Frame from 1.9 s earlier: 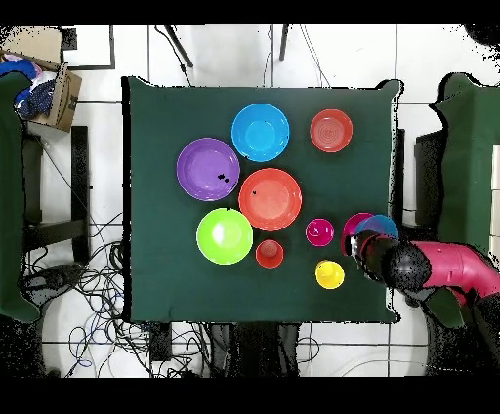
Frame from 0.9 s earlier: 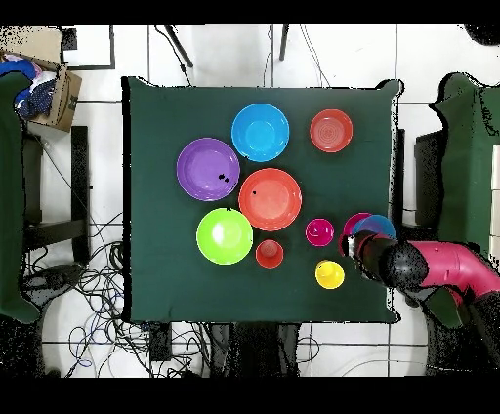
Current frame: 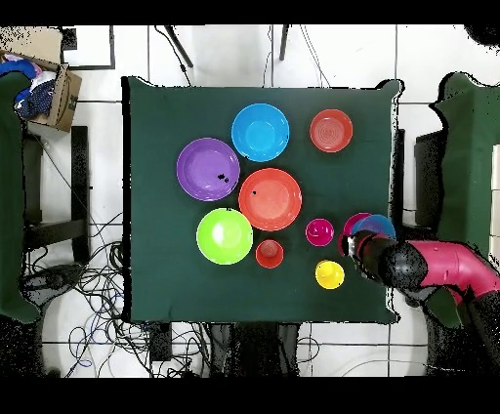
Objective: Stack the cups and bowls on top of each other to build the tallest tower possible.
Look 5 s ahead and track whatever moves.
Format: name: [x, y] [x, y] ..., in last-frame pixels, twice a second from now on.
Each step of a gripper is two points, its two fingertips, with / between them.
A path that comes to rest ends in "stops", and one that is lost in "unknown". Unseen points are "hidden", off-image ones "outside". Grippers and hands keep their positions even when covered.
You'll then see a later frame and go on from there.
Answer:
gripper: [351, 234]/[351, 234] [351, 234]/[351, 234] [351, 234]/[351, 234] [343, 232]/[358, 231] [343, 230]/[358, 229] [349, 215]/[364, 216] [356, 210]/[372, 212] [368, 189]/[384, 192] [389, 147]/[405, 152] [390, 131]/[406, 136] [371, 126]/[387, 130]

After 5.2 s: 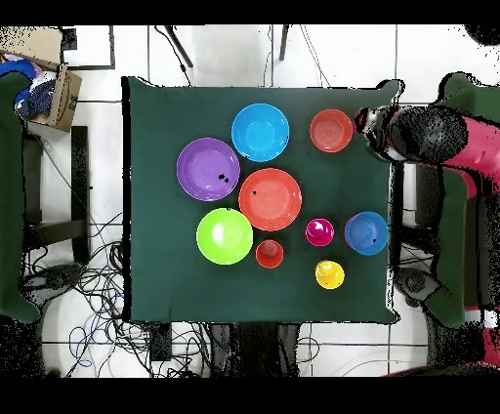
gripper: [361, 116]/[376, 120] [349, 112]/[364, 115] [354, 120]/[369, 124] [359, 126]/[373, 130] [359, 122]/[373, 126] [359, 116]/[373, 121] [364, 111]/[378, 116] [365, 106]/[379, 111] [359, 98]/[373, 103] [358, 94]/[373, 99] [363, 93]/[378, 98]

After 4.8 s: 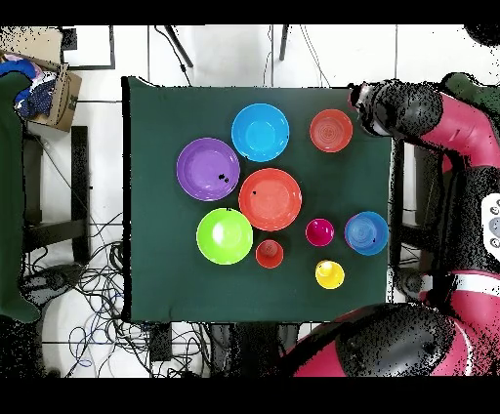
gripper: [359, 93]/[374, 98] [364, 94]/[379, 100] [363, 96]/[378, 101] [358, 93]/[373, 99] [358, 88]/[373, 94] [348, 96]/[364, 103] [338, 106]/[353, 112] [332, 107]/[347, 112] [324, 112]/[338, 118] [320, 117]/[334, 122] [328, 117]/[342, 122]

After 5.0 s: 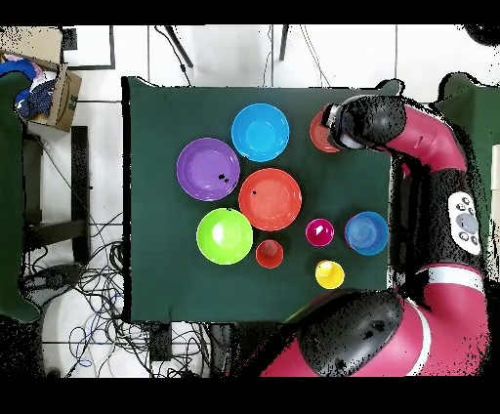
small red bowl: [331, 130] [331, 130] [331, 130] [331, 130] [331, 130] [331, 130] [332, 130] [338, 131] [342, 136] [346, 143] [352, 146]
gripper: [330, 116]/[344, 122] [335, 121]/[349, 126] [344, 123]/[358, 128] [349, 127]/[363, 132] [343, 132]/[357, 136] [339, 137]/[352, 141] [339, 138]/[352, 142] [352, 139]/[352, 139] [359, 141]/[359, 141] [367, 147]/[367, 147] [377, 148]/[377, 148]

